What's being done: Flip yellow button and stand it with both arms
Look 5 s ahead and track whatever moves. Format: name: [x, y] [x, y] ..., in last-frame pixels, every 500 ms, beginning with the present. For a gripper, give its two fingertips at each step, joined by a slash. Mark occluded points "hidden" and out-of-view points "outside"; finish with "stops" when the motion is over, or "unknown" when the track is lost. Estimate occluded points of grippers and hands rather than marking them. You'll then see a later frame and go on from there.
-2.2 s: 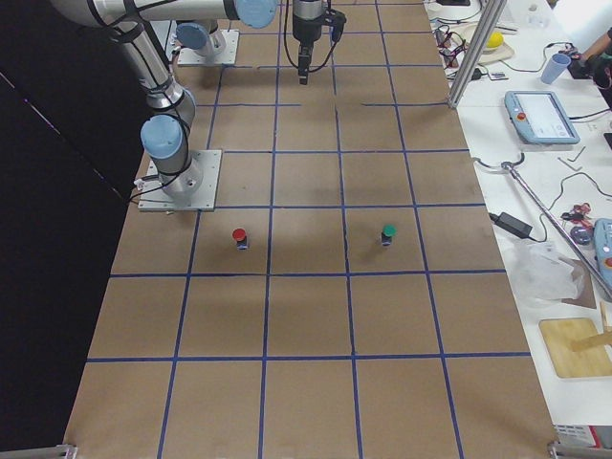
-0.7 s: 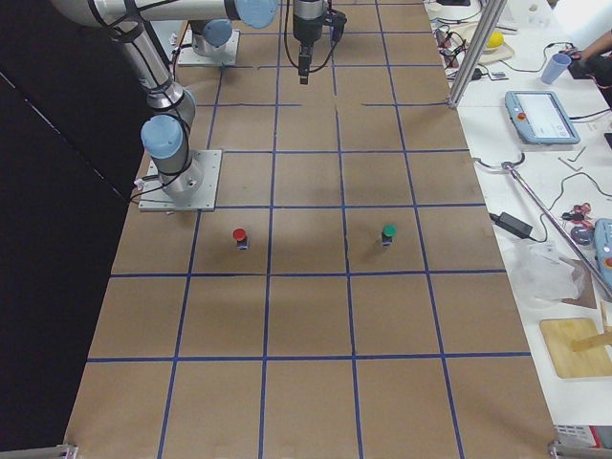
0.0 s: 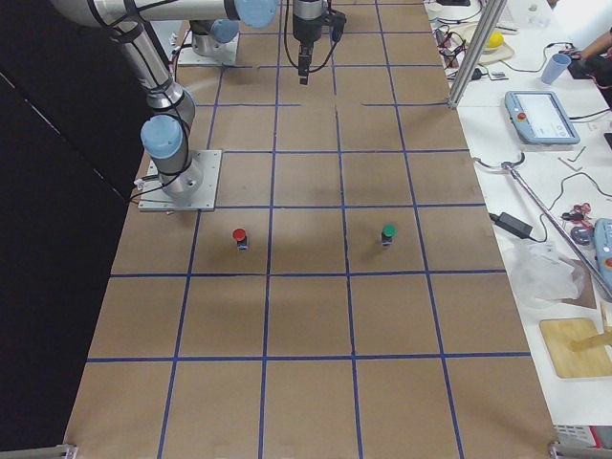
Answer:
robot's left gripper: outside outside/[310, 3] [323, 4]/[309, 9] [322, 4]/[310, 9] [319, 6]/[312, 8] [317, 1]/[311, 3] [316, 3]/[311, 2] [317, 4]/outside outside outside outside
robot's right gripper: [308, 66]/[304, 84] [308, 66]/[304, 84] [308, 66]/[304, 84] [308, 65]/[304, 84] [307, 65]/[303, 84] [307, 67]/[302, 85] [311, 62]/[303, 81] [329, 42]/[309, 62] [339, 12]/[314, 29] outside/[309, 8] outside

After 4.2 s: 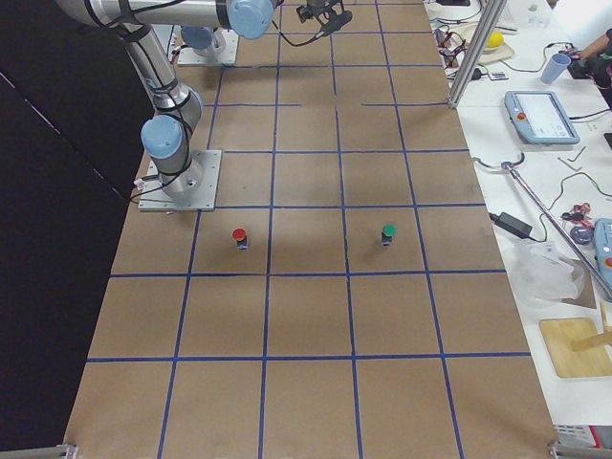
yellow push button: hidden hidden hidden hidden hidden hidden hidden hidden hidden [323, 129] [323, 151]
robot's left gripper: outside outside outside outside outside outside outside outside [318, 1]/outside outside outside
robot's right gripper: [339, 0]/[313, 17] outside outside outside outside outside outside [331, 10]/[319, 17] [335, 60]/[327, 70] [331, 103]/[330, 115] [332, 149]/[337, 158]

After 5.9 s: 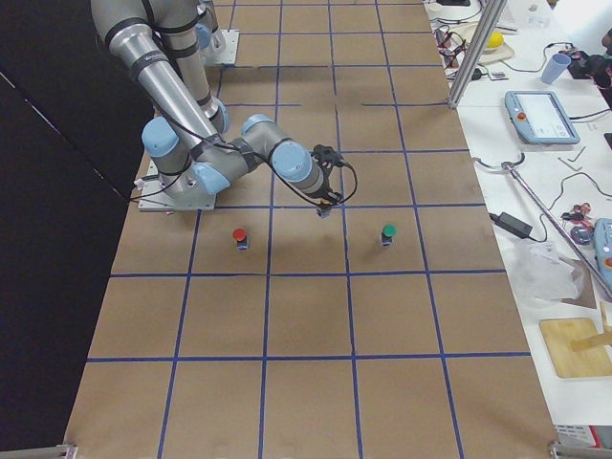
yellow push button: [324, 208] [323, 221] [322, 232] stops
robot's right gripper: [322, 194]/[333, 200] [322, 211]/[334, 216] [318, 220]/[329, 224] [315, 220]/[328, 225] [310, 214]/[334, 229] [317, 186]/[338, 206] [320, 143]/[333, 167] [323, 98]/[322, 122] [315, 69]/[311, 89] [309, 66]/[305, 85] [309, 63]/[305, 83]

